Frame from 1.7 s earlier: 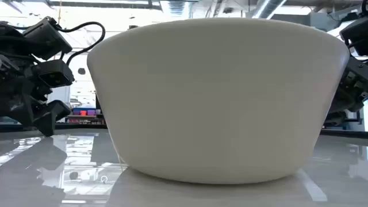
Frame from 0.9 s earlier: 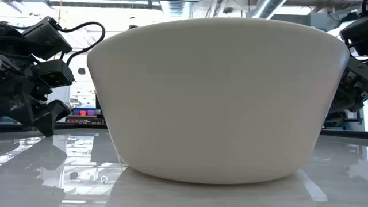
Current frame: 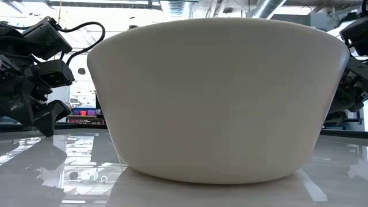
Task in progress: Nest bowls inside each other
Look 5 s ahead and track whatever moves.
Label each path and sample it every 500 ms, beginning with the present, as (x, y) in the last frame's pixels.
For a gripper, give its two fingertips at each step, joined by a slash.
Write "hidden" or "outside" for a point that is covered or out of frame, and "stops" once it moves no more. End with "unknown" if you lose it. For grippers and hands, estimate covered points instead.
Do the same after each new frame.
left gripper: (49, 136)/(70, 112) (66, 130)/(83, 109) (83, 124)/(97, 106) (94, 114)/(107, 99) (98, 76)/(113, 55) (102, 32)/(118, 2) outside outside outside outside outside
right gripper: (323, 126)/(313, 109) (311, 115)/(301, 97) (298, 104)/(289, 85) (282, 79)/(275, 60) (270, 52)/(265, 35) outside outside outside outside outside outside

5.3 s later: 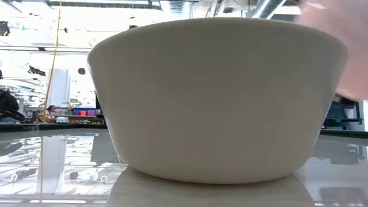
white bowl: (218, 99) (218, 99) (218, 99) (218, 99) (218, 99) (227, 99) (251, 101) (290, 103) (313, 105) stops
peach bowl: (351, 43) hidden hidden hidden hidden (26, 36) (40, 89) (47, 82) (54, 80) (57, 83) (57, 83)
right gripper: outside outside outside outside outside (35, 10)/(43, 13) (37, 14)/(49, 37) (82, 31)/(90, 48) (116, 44)/(122, 59) (127, 49)/(133, 66) (129, 49)/(137, 66)

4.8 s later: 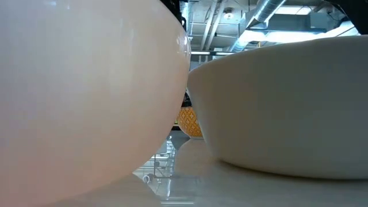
white bowl: (313, 105) (313, 105) (313, 105) (313, 105) (313, 105) (313, 105) (313, 105) (313, 105) (332, 106) stops
peach bowl: (57, 83) (57, 83) (57, 83) (60, 83) (63, 83) (66, 83) (66, 83) (66, 78) (81, 40) (87, 37) (94, 33)
right gripper: (127, 49)/(135, 66) (132, 49)/(141, 66) (138, 46)/(147, 63) (143, 42)/(150, 57) (148, 38)/(154, 50) (152, 35)/(158, 43) (152, 35)/(158, 40) (155, 37)/(161, 43) (155, 52)/(160, 58) (150, 44)/(154, 50) (145, 37)/(149, 43)

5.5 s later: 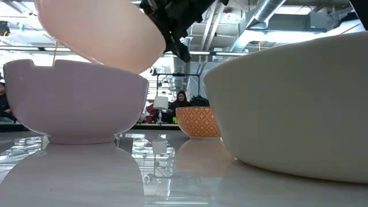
white bowl: (332, 106) (332, 106) (332, 106) (332, 106) (332, 106) (332, 106) (320, 101) (300, 91) (213, 21) (132, 2) (104, 23)
peach bowl: (101, 30) (93, 47) (85, 64) (78, 81) (78, 78) (76, 81) (76, 82) stops
right gripper: (140, 30)/(144, 36) (135, 35)/(143, 44) (131, 40)/(143, 52) (127, 45)/(143, 60) (178, 55)/(183, 67) (244, 63)/(235, 66) (269, 57)/(258, 58) (268, 43)/(261, 46) (215, 21)/(214, 28) (152, 11)/(155, 17) (133, 32)/(137, 37)

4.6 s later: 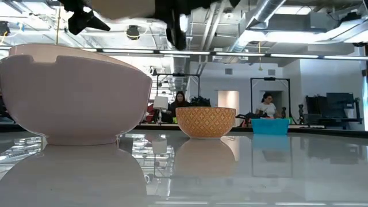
white bowl: (120, 1) (99, 29) (87, 54) (97, 64) (101, 64) stops
peach bowl: (76, 82) (77, 84) (83, 84) hidden hidden hidden hidden hidden hidden hidden hidden
lilac notched bowl: (75, 99) (75, 99) (82, 98) (95, 97) stops
orange patterned bowl: (206, 122) (206, 122) (206, 122) (206, 122) (206, 122) (206, 122) (206, 122) (206, 122) (206, 122) (215, 116) (208, 84)
left gripper: (110, 29)/(112, 16) (111, 29)/(112, 16) (111, 29)/(113, 16) (111, 29)/(113, 16) (110, 31)/(113, 17) (116, 33)/(118, 15) (121, 36)/(123, 19) (125, 40)/(127, 28) (126, 41)/(128, 29) (126, 42)/(129, 31) (127, 44)/(130, 34)
right gripper: (141, 9)/(144, 14) (131, 38)/(135, 43) (126, 67)/(130, 71) (118, 62)/(131, 68) (127, 31)/(137, 40) (171, 30)/(171, 28) (201, 46)/(197, 39) (210, 86)/(207, 79) (219, 111)/(216, 105) (214, 110)/(216, 106) (200, 71)/(205, 71)

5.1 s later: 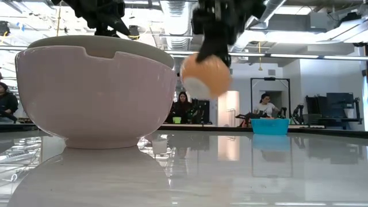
white bowl: (101, 64) (101, 64) (101, 62) (101, 59) (101, 57) stops
orange patterned bowl: (205, 76) (165, 32) hidden hidden hidden hidden hidden hidden hidden hidden hidden
right gripper: (197, 62)/(202, 62) (163, 27)/(168, 30) (137, 35)/(142, 38) (112, 55)/(118, 58) (102, 45)/(118, 51) (117, 33)/(132, 38) (200, 57)/(196, 48) (230, 92)/(233, 88) (246, 111)/(253, 107) (255, 120)/(264, 115) (262, 130)/(268, 123)

